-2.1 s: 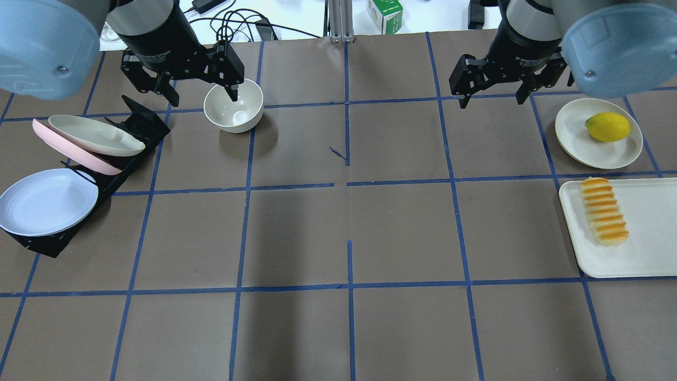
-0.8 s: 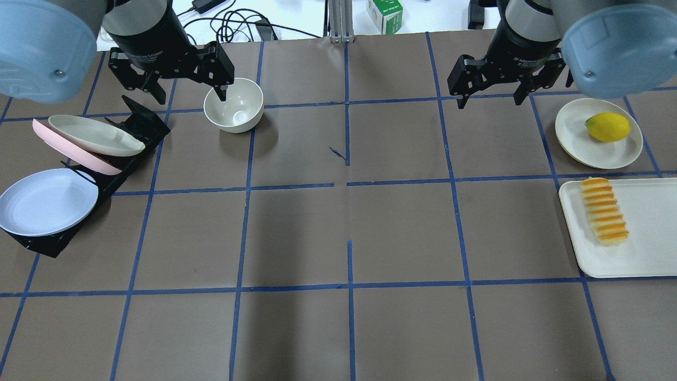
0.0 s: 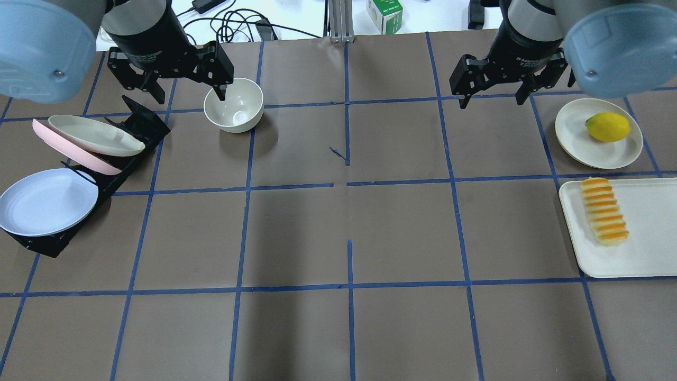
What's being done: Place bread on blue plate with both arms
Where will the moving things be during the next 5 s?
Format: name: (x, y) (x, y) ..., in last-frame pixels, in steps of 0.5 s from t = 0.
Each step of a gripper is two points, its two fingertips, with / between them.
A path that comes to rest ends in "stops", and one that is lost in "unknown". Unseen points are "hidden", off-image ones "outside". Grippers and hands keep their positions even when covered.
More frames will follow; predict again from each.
robot's left gripper: (168, 100)/(223, 97) (168, 101)/(223, 97) (169, 101)/(223, 97) (169, 100)/(223, 97) (169, 100)/(223, 97) (169, 101)/(223, 97) (169, 101)/(224, 97) (170, 102)/(224, 97) (165, 102)/(219, 97) (108, 102)/(162, 90) (20, 118)/(73, 97)

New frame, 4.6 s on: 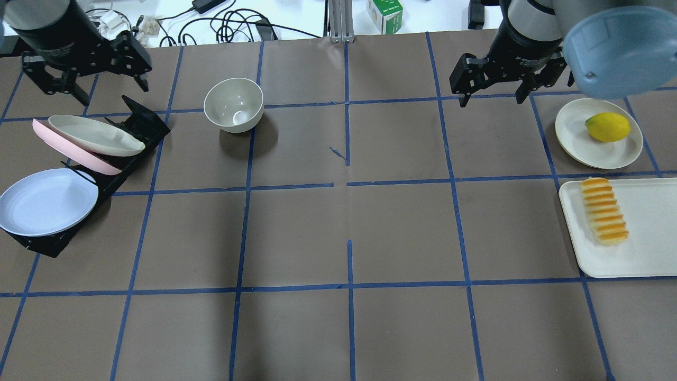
blue plate: (48, 202) (48, 202) (48, 202) (48, 202) (48, 202) (48, 202) (45, 201) (41, 203) (38, 205) (34, 205) (25, 201)
robot's left gripper: (92, 103)/(146, 90) (7, 123)/(60, 101) outside/(21, 131) outside/(6, 173) outside/(15, 198) outside/(19, 208) outside/(16, 219) outside outside outside outside

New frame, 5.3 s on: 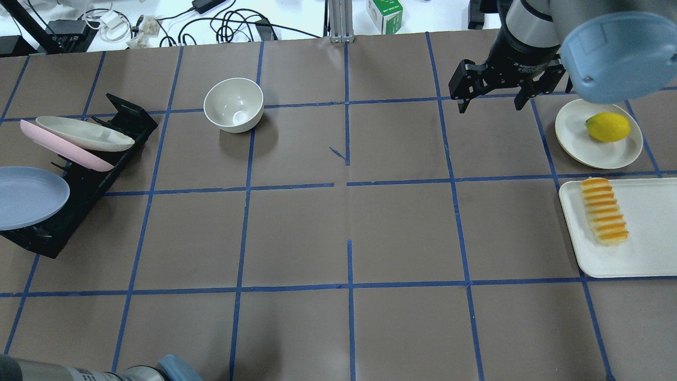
blue plate: (18, 198) (10, 188) (64, 159) (190, 132) (297, 136) (344, 155) (350, 164) stops
ridged golden bread: (604, 211) (604, 211) (604, 211) (604, 211) (604, 211) (604, 211) (604, 211) (604, 211) (612, 214) (600, 200) (545, 183)
robot's left gripper: outside outside (0, 175)/(0, 175) (144, 134)/(144, 134) (263, 147)/(263, 147) (309, 164)/(309, 164) (302, 172)/(317, 166) (270, 160)/(310, 149) (229, 153)/(279, 143) (207, 143)/(261, 138) (210, 127)/(263, 126)
robot's right gripper: (463, 108)/(515, 105) (464, 108)/(516, 105) (477, 104)/(529, 104) (513, 99)/(565, 105) (540, 138)/(588, 146) (568, 179)/(611, 182) (577, 190)/(619, 188) (586, 203)/(619, 199) (600, 204)/(613, 202) (595, 185)/(603, 184) (546, 165)/(551, 165)

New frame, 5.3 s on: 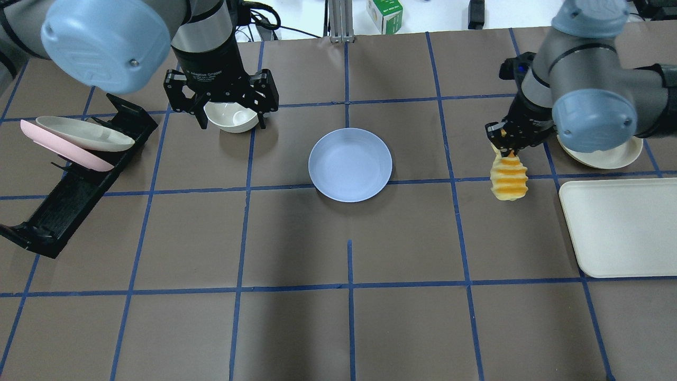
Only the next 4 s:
ridged golden bread: (509, 174) (441, 179) (392, 172) (364, 160) (366, 158) stops
robot's right gripper: (505, 154)/(509, 154) (446, 156)/(450, 156) (380, 152)/(384, 152) (362, 145)/(366, 145) (351, 142)/(372, 142) (362, 122)/(402, 120) (406, 110)/(448, 106) (434, 105)/(484, 99) (442, 107)/(495, 101)

